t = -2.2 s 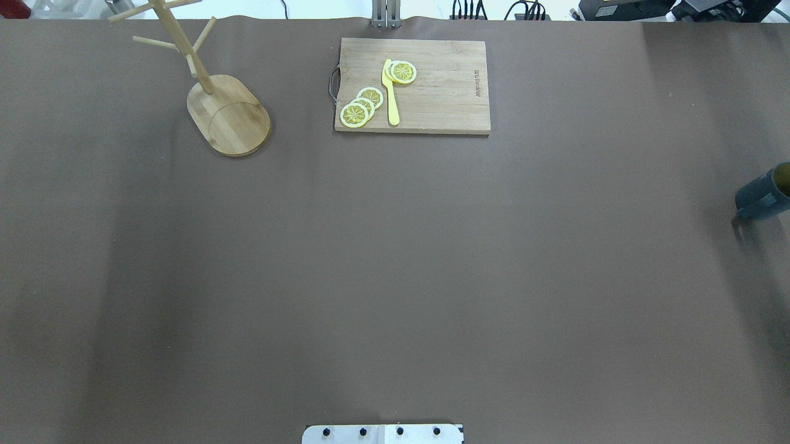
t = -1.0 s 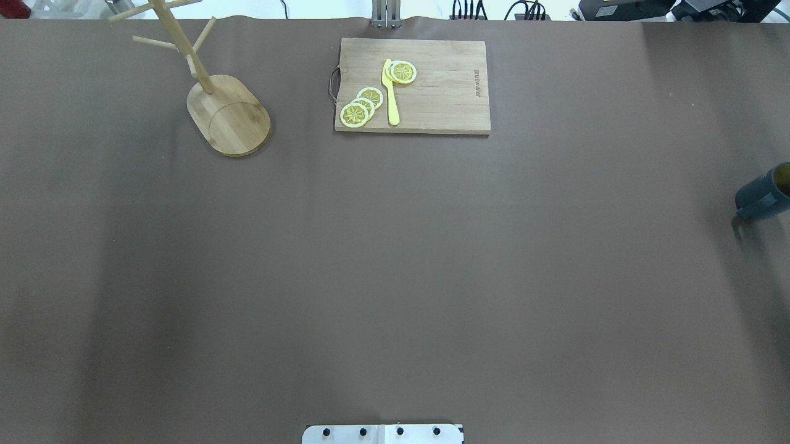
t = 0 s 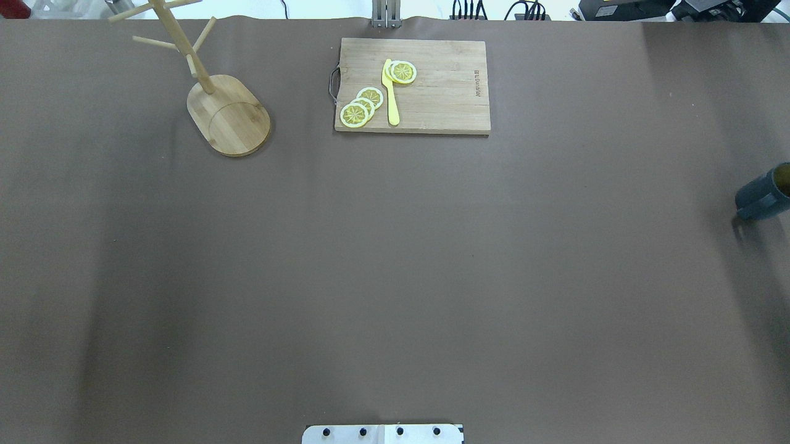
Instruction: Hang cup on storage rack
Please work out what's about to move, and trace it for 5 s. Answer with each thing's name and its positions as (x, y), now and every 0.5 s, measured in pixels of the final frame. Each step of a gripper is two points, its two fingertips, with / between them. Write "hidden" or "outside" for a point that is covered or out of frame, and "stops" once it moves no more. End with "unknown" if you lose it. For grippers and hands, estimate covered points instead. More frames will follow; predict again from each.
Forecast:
dark blue mug: (765, 194) (765, 194) (765, 194) (765, 194) (765, 194) (765, 194) (764, 190) (759, 181) (727, 166) (642, 178) (548, 199)
robot's right gripper: outside outside outside outside outside outside (785, 185)/outside (788, 183)/outside (751, 163)/(753, 163) (663, 173)/(665, 173) (569, 196)/(571, 196)

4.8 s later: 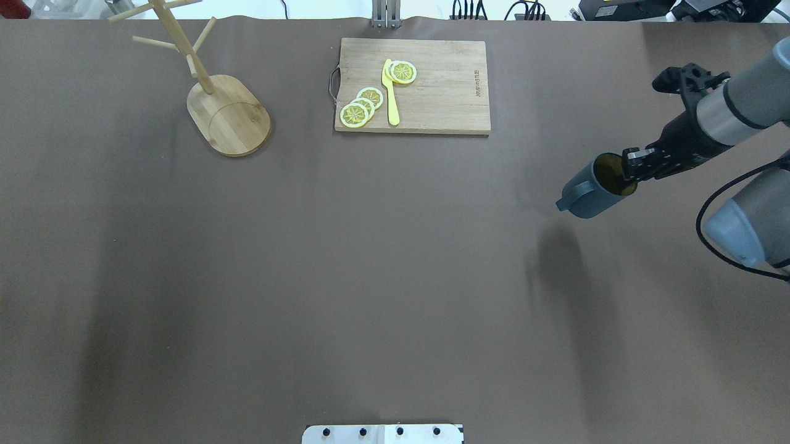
dark blue mug: (597, 186) (502, 211) (431, 235) (405, 249) (393, 260) (390, 264) stops
robot's left gripper: outside outside outside outside outside outside outside outside (48, 160)/(65, 180) (181, 170)/(199, 197) (264, 216)/(285, 249)
robot's right gripper: (620, 184)/(622, 184) (518, 211)/(520, 210) (456, 232)/(458, 232) (430, 247)/(432, 247) (418, 256)/(420, 256) (412, 260)/(417, 259) (393, 255)/(430, 251) (421, 215)/(467, 213) (490, 186)/(535, 188) (541, 179)/(585, 180) (581, 176)/(625, 174)

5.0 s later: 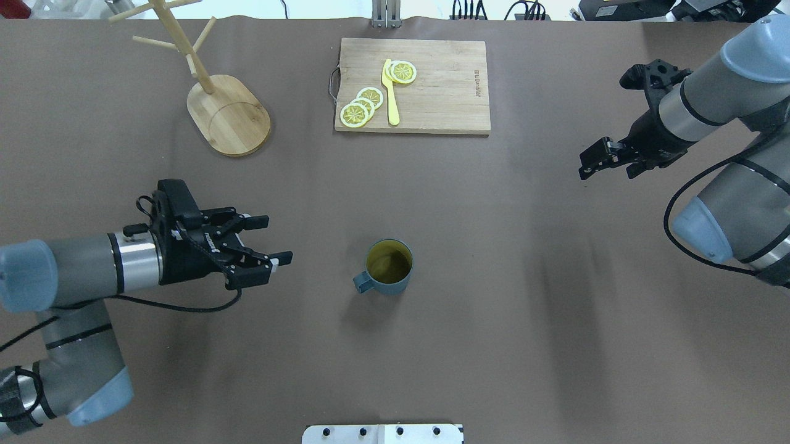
dark blue mug: (388, 266) (388, 266) (388, 266) (388, 266) (390, 267) (395, 266) (393, 235) (364, 172) (316, 118) (269, 65) (247, 32)
robot's left gripper: (268, 220)/(289, 253) (318, 262)/(341, 296) (335, 271)/(357, 303) (348, 269)/(370, 299) (359, 275)/(377, 298) (378, 290)/(384, 297) (382, 261)/(388, 268) (349, 188)/(356, 190) (296, 117)/(302, 115) (249, 72)/(251, 64) (231, 44)/(230, 32)
robot's right gripper: (582, 175)/(626, 174) (618, 169)/(661, 167) (636, 168)/(678, 164) (637, 168)/(678, 165) (636, 168)/(678, 164) (636, 168)/(678, 164) (636, 167)/(678, 163) (650, 162)/(693, 159) (658, 158)/(701, 156) stops

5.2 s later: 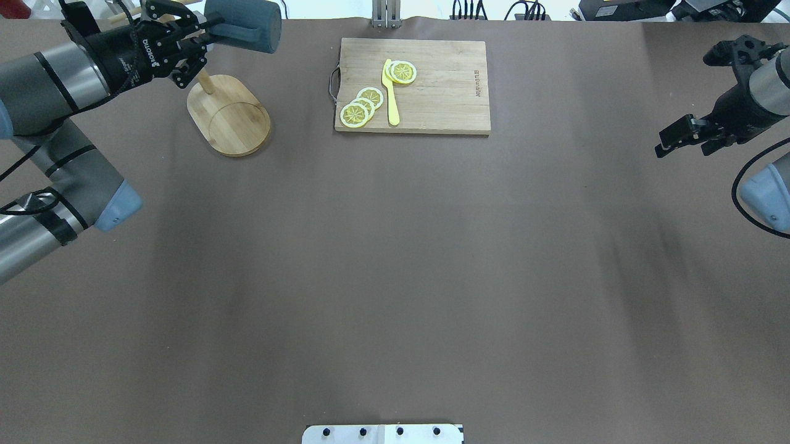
dark blue mug: (242, 23) (235, 4) (223, 0) (217, 4) (211, 8) (203, 15) stops
robot's left gripper: (226, 32)/(223, 20) (215, 7)/outside outside outside (189, 7)/outside (179, 18)/(170, 6) (175, 22)/(166, 11) (177, 27)/(162, 8) (170, 43)/(141, 8) (136, 70)/(95, 17) (94, 71)/(65, 33)

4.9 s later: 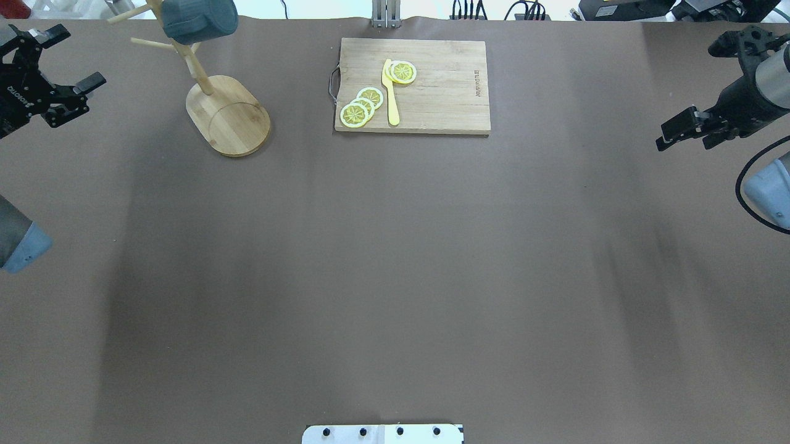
robot's left gripper: (103, 75)/(70, 32) (36, 29)/(29, 7) outside outside outside outside outside outside outside outside outside
robot's right gripper: (659, 147)/(703, 145) (663, 147)/(707, 145) (664, 147)/(708, 146) (666, 149)/(710, 148) (666, 151)/(710, 149) (666, 150)/(710, 149) (667, 152)/(712, 150) (684, 154)/(729, 154) (717, 157)/(764, 157) (788, 162)/outside outside

